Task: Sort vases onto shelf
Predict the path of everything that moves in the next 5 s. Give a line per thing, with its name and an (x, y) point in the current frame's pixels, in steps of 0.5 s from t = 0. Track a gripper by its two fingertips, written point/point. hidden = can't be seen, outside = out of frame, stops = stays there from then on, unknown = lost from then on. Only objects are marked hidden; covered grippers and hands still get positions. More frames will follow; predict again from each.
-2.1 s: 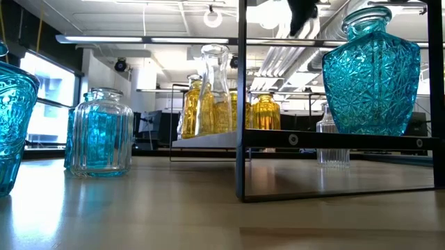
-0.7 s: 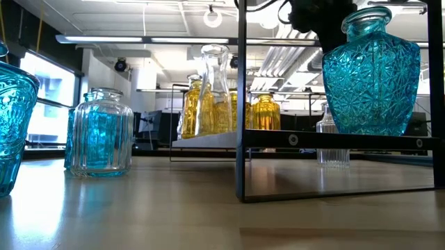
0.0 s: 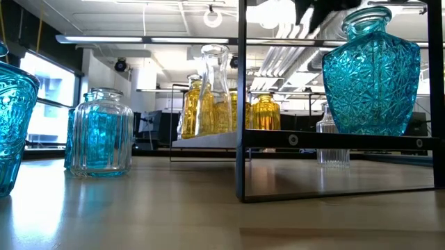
robot's left gripper: outside outside (84, 28)/(74, 20) (89, 64)/(79, 57) (99, 90)/(83, 83) (101, 93)/(88, 86) (103, 92)/(90, 85) (97, 95)/(85, 88) (100, 97)/(89, 90) (99, 107)/(90, 99) (94, 105)/(92, 103)
robot's right gripper: (299, 30)/(310, 36) outside outside outside outside outside stops

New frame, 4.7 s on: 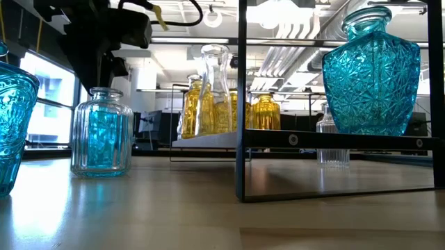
blue diamond-patterned vase: (99, 133) (94, 132) (81, 112) (111, 64) (122, 21) (146, 21) (192, 34) (219, 40) (234, 67) (250, 68) (252, 73)
robot's left gripper: (100, 106)/(91, 99) (92, 105)/(91, 104) (84, 79)/(83, 78) (107, 31)/(107, 30) outside outside outside (205, 2)/outside (218, 26)/(218, 24) (231, 29)/(230, 27) (233, 32)/(233, 30)

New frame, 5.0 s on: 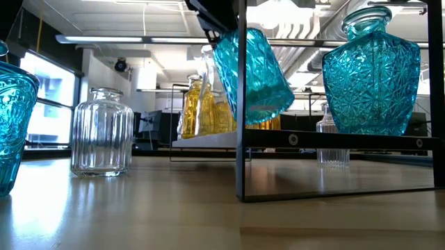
blue diamond-patterned vase: (252, 73) (254, 81) (250, 74) (249, 63) (254, 66) (255, 73) (252, 76) (245, 82) stops
robot's left gripper: (233, 32)/(233, 30) (236, 44)/(235, 43) (227, 33)/(226, 31) (233, 21)/(232, 20) (233, 25)/(232, 24) (230, 31)/(228, 30) (235, 31)/(229, 28) (249, 28)/(236, 20) (269, 1)/outside (192, 20)/(191, 20) (208, 17)/(208, 17)

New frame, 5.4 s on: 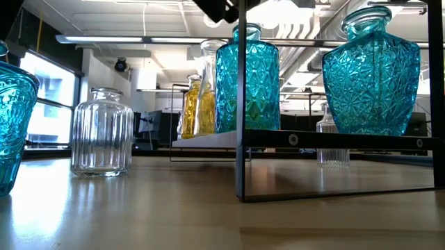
blue diamond-patterned vase: (248, 82) (256, 83) (264, 82) (268, 82) (270, 82) (273, 83) (277, 82) (289, 79) (296, 78) stops
robot's left gripper: (216, 18)/(216, 18) (229, 36)/(229, 36) (244, 30)/(244, 30) (245, 28)/(245, 28) (251, 34)/(251, 34) (247, 55)/(247, 55) (253, 43)/(253, 43) (263, 33)/(263, 33) (273, 25)/(273, 25) (248, 46)/(248, 46) (237, 47)/(237, 47)

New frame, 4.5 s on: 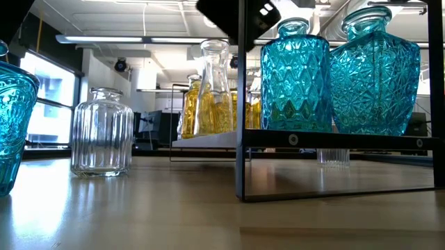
blue diamond-patterned vase: (296, 78) (296, 78) (296, 79) (296, 79) (297, 79) (299, 80) (302, 80) (302, 80) (302, 80) (302, 80) (311, 79)
robot's left gripper: (248, 46)/(248, 46) (237, 47)/(237, 47) (253, 44)/(253, 44) (260, 35)/(260, 35) (269, 27)/(269, 27) (273, 34)/(273, 34) (284, 23)/(284, 23) (265, 45)/(265, 45) (266, 53)/(266, 53) (260, 66)/(260, 66) (264, 59)/(264, 59)

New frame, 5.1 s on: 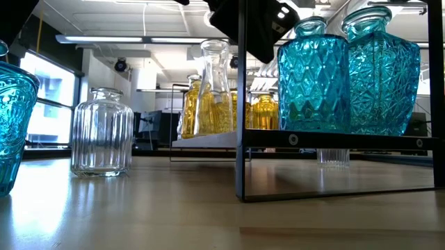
robot's left gripper: (265, 59)/(265, 59) (266, 58)/(266, 58) (264, 65)/(264, 65) outside outside outside outside (42, 3)/(42, 3) (50, 21)/(50, 21) (51, 5)/(51, 5) outside
robot's right gripper: outside outside outside outside outside (276, 14)/(281, 18) (271, 39)/(278, 43) (271, 42)/(279, 47) outside outside outside

